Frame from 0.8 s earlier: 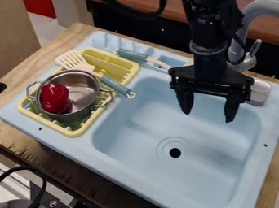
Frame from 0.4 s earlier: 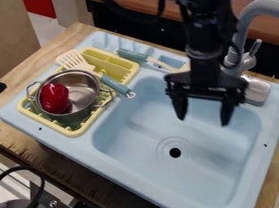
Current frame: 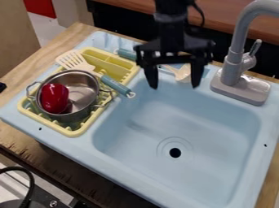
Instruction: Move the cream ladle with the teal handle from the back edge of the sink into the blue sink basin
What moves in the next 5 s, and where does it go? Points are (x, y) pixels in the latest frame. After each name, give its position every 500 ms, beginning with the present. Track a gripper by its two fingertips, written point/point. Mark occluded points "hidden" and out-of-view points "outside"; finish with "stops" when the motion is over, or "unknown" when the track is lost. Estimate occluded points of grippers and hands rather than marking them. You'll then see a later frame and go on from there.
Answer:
cream ladle with teal handle: (160, 64) (160, 64) (160, 64) (160, 64) (160, 64) (160, 64) (157, 65) (162, 57) (169, 82) (192, 117) (208, 147)
black robot gripper: (154, 88)/(195, 87) (138, 66)/(171, 52) (147, 68)/(168, 48) (146, 72)/(167, 53) (144, 76)/(165, 59) (152, 73)/(164, 63) (153, 70)/(160, 63) (156, 62)/(164, 56) (163, 86)/(172, 80) (186, 116)/(196, 114) (203, 144)/(213, 144)

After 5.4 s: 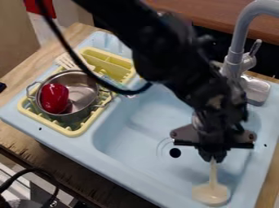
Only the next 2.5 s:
black robot gripper: (208, 161)/(218, 162) (208, 167)/(225, 169) (204, 162)/(236, 163) (195, 145)/(238, 145) (189, 128)/(232, 128) (184, 115)/(227, 115)

